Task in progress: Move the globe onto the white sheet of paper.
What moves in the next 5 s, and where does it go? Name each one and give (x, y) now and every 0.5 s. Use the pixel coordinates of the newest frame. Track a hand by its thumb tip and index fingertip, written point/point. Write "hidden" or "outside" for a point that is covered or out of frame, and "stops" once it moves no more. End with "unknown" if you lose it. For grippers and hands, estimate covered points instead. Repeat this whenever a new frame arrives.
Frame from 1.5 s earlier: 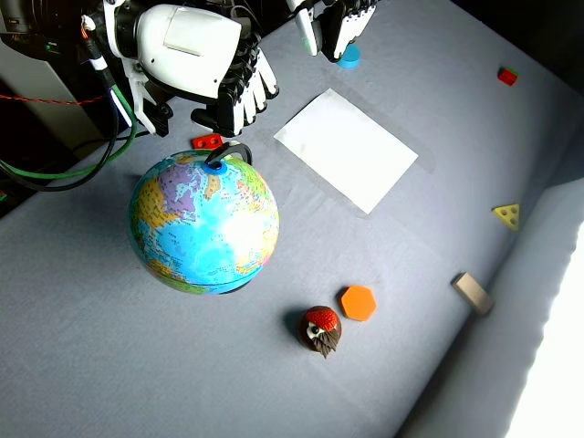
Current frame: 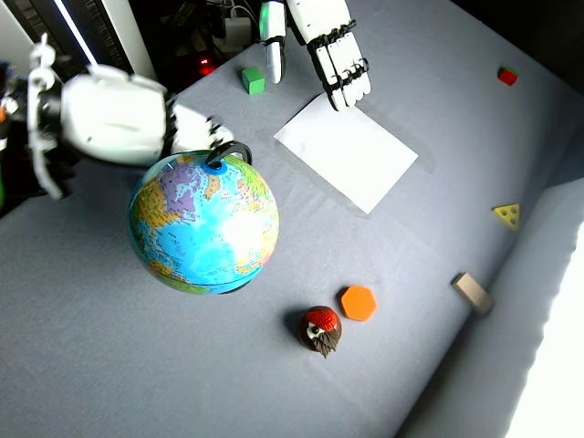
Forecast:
blue globe on black stand: (203, 220) (203, 220) (203, 220) (203, 220) (203, 220) (205, 218) (212, 209) (224, 199) (224, 199) (237, 192) (257, 180)
left white robot hand: (173, 103)/(231, 136) (132, 133)/(190, 168) (102, 160)/(165, 206) (111, 199)/(174, 253) (136, 242)/(194, 297) (138, 254)/(199, 310) (141, 228)/(202, 276) (128, 224)/(202, 265) (143, 214)/(215, 250) (162, 206)/(231, 237) (182, 198)/(247, 225)
right white robot hand: (276, 82)/(339, 109) (274, 88)/(335, 117) (275, 91)/(335, 121) (276, 92)/(336, 121) (275, 91)/(335, 120) (272, 90)/(332, 119) (275, 88)/(336, 118) (273, 86)/(334, 116) (274, 85)/(335, 115) stops

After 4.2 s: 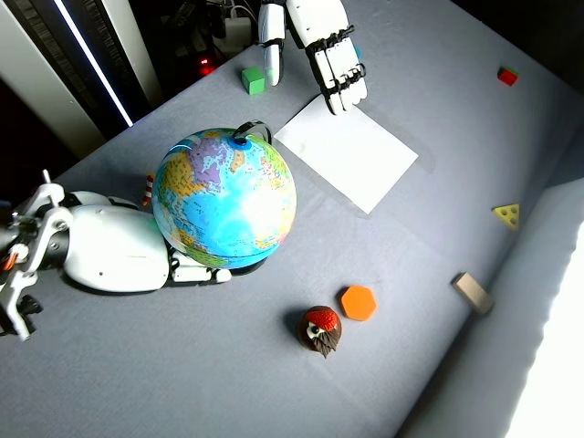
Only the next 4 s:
blue globe on black stand: (224, 199) (245, 187) (274, 159) (315, 114) (338, 93) (341, 89) stops
left white robot hand: (150, 211)/(221, 244) (170, 203)/(237, 232) (202, 182)/(260, 208) (248, 145)/(293, 170) (272, 124)/(314, 152) (274, 125)/(314, 155) (267, 125)/(307, 160) (230, 122)/(278, 172) (193, 120)/(249, 185)
right white robot hand: (274, 85)/(335, 114) (273, 84)/(337, 113) (273, 85)/(337, 113) (277, 88)/(337, 114) (275, 88)/(334, 112) (261, 83)/(321, 108) (242, 79)/(304, 106) (206, 78)/(275, 111) (170, 77)/(246, 116)

